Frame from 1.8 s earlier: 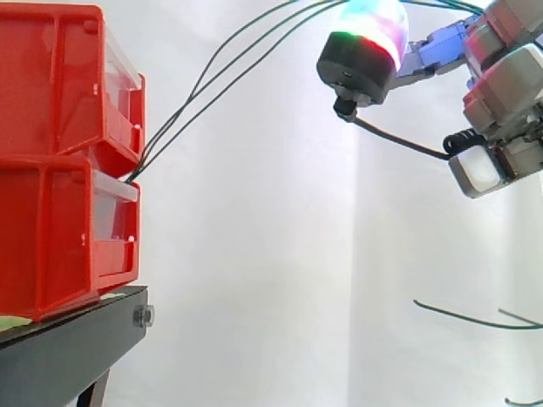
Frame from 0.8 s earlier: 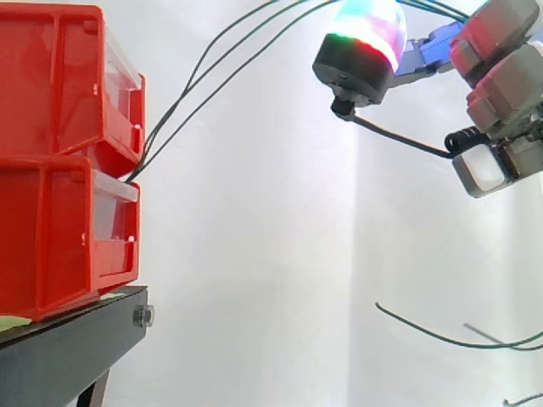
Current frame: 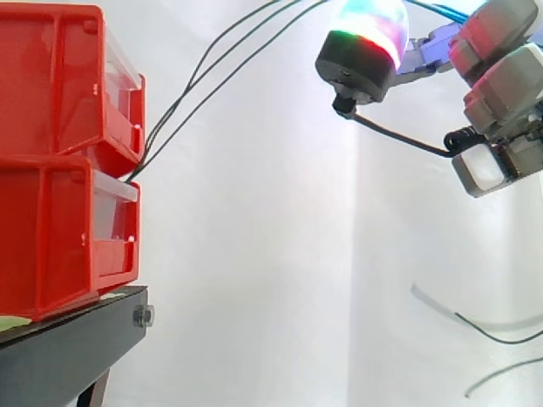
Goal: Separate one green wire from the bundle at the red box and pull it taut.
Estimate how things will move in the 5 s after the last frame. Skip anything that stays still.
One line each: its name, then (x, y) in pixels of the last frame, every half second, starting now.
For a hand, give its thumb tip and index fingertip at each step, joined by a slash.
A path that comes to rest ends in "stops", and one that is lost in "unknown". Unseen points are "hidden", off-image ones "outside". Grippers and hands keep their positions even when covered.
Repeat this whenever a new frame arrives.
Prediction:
thin green wire: (278, 12) (275, 13) (277, 13) (285, 15) (287, 15) (281, 13) (275, 12) (282, 13) (288, 14) (290, 14) (295, 16)
thin green wire: (292, 22) (290, 23) (293, 25) (296, 24) (299, 24) (297, 24) (293, 25) (293, 25) (296, 24) (299, 24) (309, 24)
robot's hand: (500, 17) (485, 2) (493, 13) outside (491, 8) outside outside (498, 5) outside outside outside

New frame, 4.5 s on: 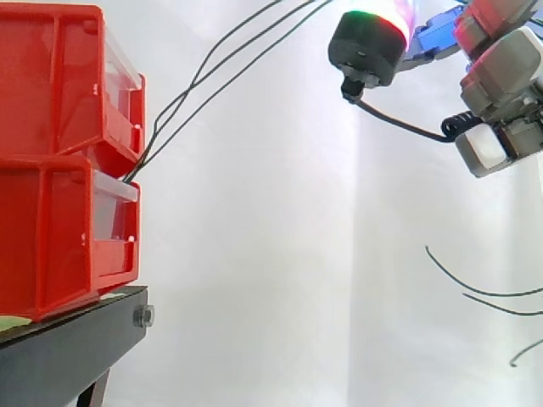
thin green wire: (268, 7) (260, 7) (327, 2) (356, 17) (360, 21) (361, 19) (361, 17) (379, 16) (424, 15) (425, 32) (417, 49)
thin green wire: (290, 14) (295, 16) (333, 21) (356, 35) (360, 38) (361, 36) (361, 33) (372, 59) (399, 125) (398, 144) (394, 155)
thin green wire: (299, 24) (309, 24) (335, 34) (356, 47) (360, 52) (361, 47) (361, 43) (330, 117) (253, 305) (236, 314) (218, 317)
five-fingered robot hand: (385, 0)/(384, 0) (380, 0)/(381, 0) (375, 0)/(385, 27) (372, 8)/(384, 53) (374, 19)/(394, 56) (380, 8)/(395, 53) (384, 12)/(397, 50) (384, 10)/(397, 40) (382, 0)/(394, 14) (377, 0)/(383, 19) (365, 0)/(364, 23)

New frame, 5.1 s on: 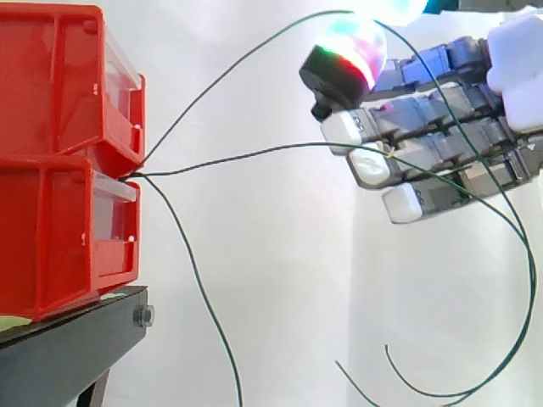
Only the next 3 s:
thin green wire: (416, 53) (420, 70) (428, 70) (430, 71) stops
thin green wire: (394, 157) (206, 314) (196, 314) stops
thin green wire: (214, 317) (192, 318) stops
five-fingered robot hand: (363, 0)/(360, 24) (351, 0)/(352, 5) stops

